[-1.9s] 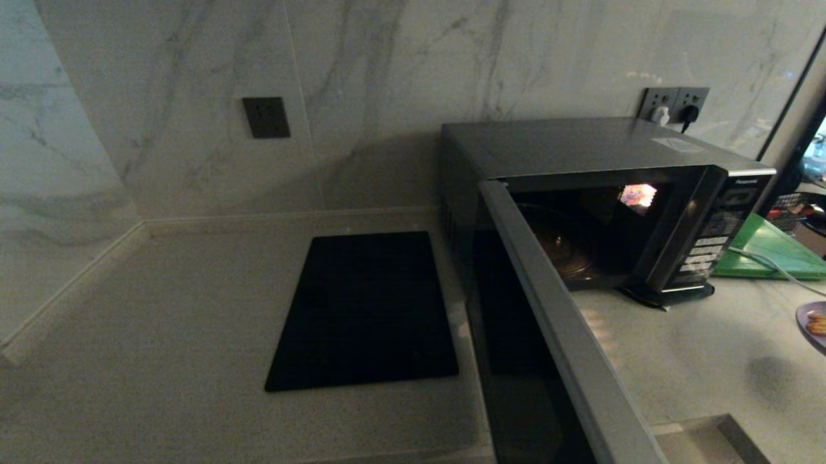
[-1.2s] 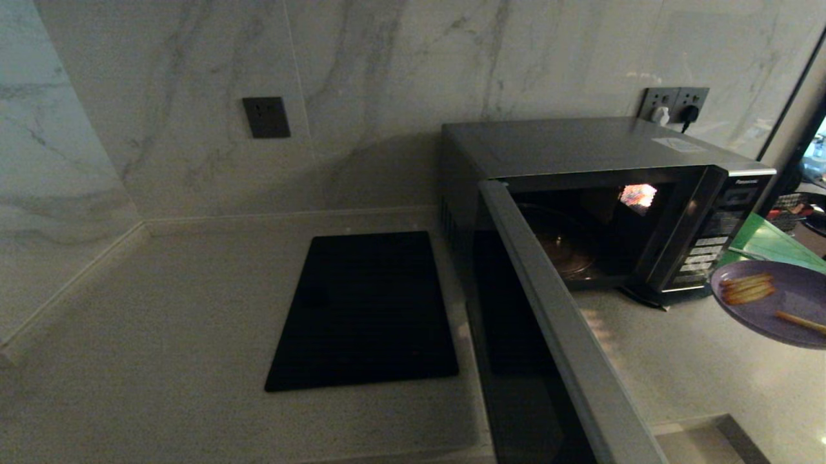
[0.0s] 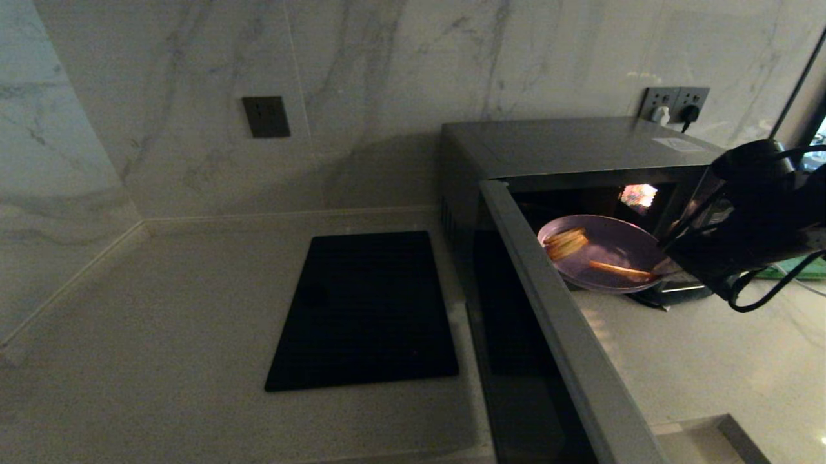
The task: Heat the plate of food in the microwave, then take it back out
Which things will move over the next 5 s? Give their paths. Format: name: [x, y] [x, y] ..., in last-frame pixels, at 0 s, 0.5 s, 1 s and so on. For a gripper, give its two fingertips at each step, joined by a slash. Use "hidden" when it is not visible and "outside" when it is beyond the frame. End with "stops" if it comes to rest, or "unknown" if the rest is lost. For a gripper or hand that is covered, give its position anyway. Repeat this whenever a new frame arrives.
purple plate of food: [601, 254] [577, 238] [564, 238] [562, 244] [560, 250] stops
robot's right gripper: [658, 276]/[660, 277] [622, 263]/[624, 264] [604, 263]/[606, 265] [599, 268]/[601, 270] [603, 281]/[605, 282] [600, 279]/[602, 281] [592, 273]/[606, 288] [592, 261]/[621, 292] [656, 258]/[706, 299] [810, 314]/outside outside

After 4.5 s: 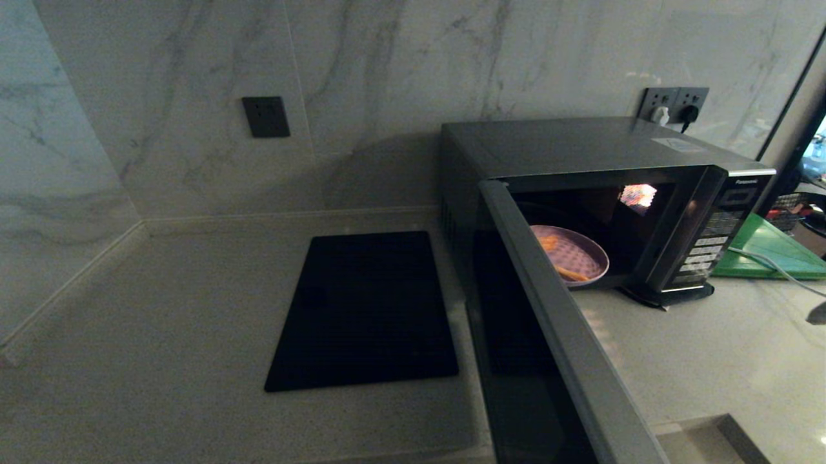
microwave door: [547, 351] [547, 351] [547, 351] [547, 351] [547, 351] [549, 351] [556, 351] [580, 350] [615, 341] [635, 325] [640, 312]
robot's right gripper: [820, 321]/outside outside outside outside [646, 326]/[646, 325] [575, 379]/[576, 377] [550, 380]/[552, 378] [570, 336]/[572, 335] [635, 289]/[637, 289] [695, 285]/[698, 285] [738, 273]/[740, 274]

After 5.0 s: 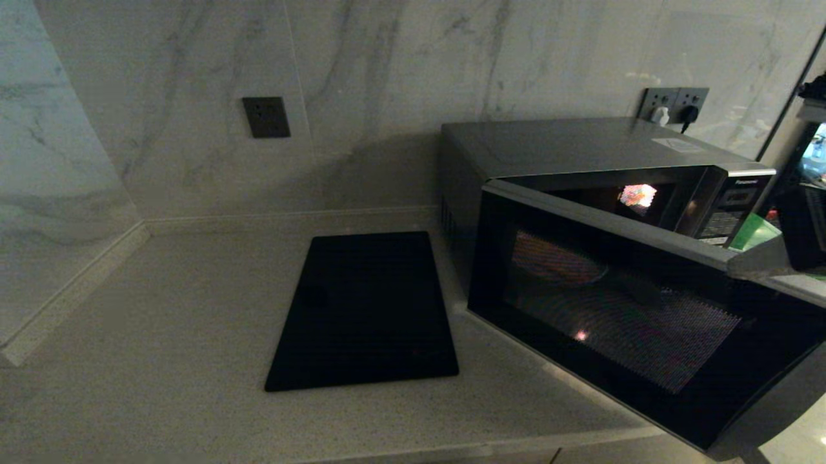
microwave door: [640, 312] [640, 311] [640, 311] [640, 310] [640, 307] [638, 290] [625, 269] [606, 249] [601, 244] stops
robot's right gripper: [738, 273]/[740, 274] [739, 257]/[742, 258] [742, 247]/[745, 248] [764, 312]/[767, 313] [766, 305]/[769, 306] [752, 273]/[755, 274] [711, 244]/[713, 245] [700, 225]/[702, 226] [686, 214]/[688, 215] [674, 205]/[675, 206] [673, 202]/[675, 203]

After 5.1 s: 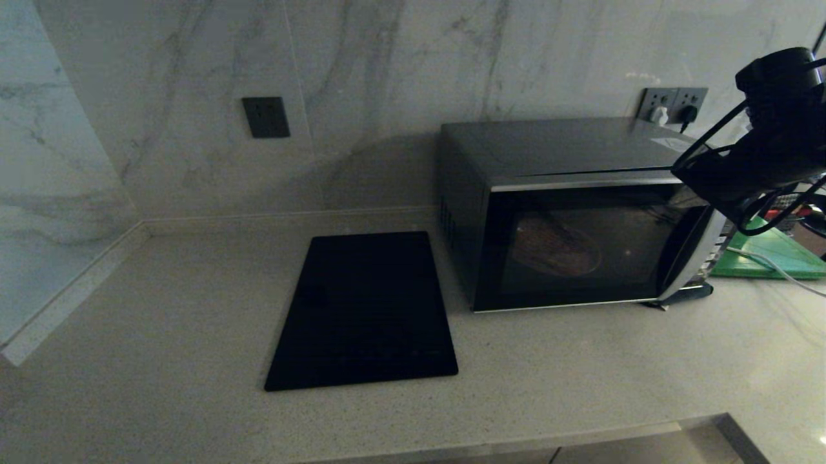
robot's right gripper: [673, 202]/[674, 203] [673, 200]/[674, 201] [693, 202]/[694, 203] [778, 219]/[779, 220] [788, 254]/[788, 256] [758, 278]/[758, 280] [728, 289]/[728, 290] [704, 292]/[704, 294] [695, 287]/[695, 288] stops

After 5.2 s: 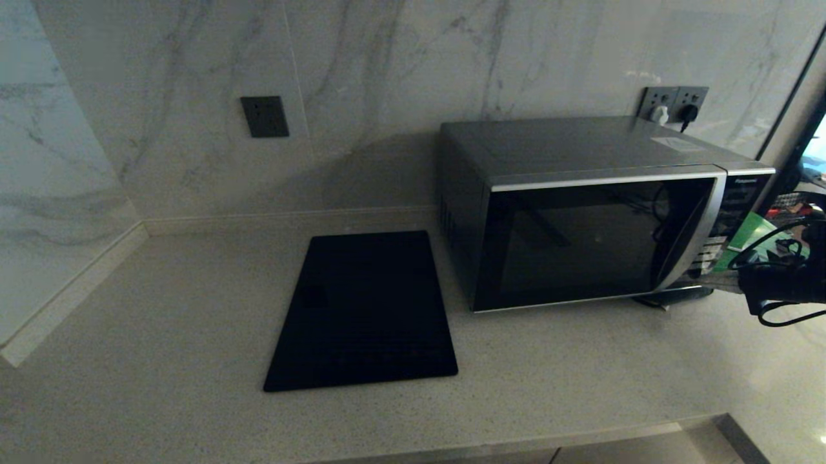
robot's right gripper: [692, 279]/[692, 280] [690, 277]/[691, 278] [732, 277]/[733, 278] outside outside outside outside outside outside outside outside

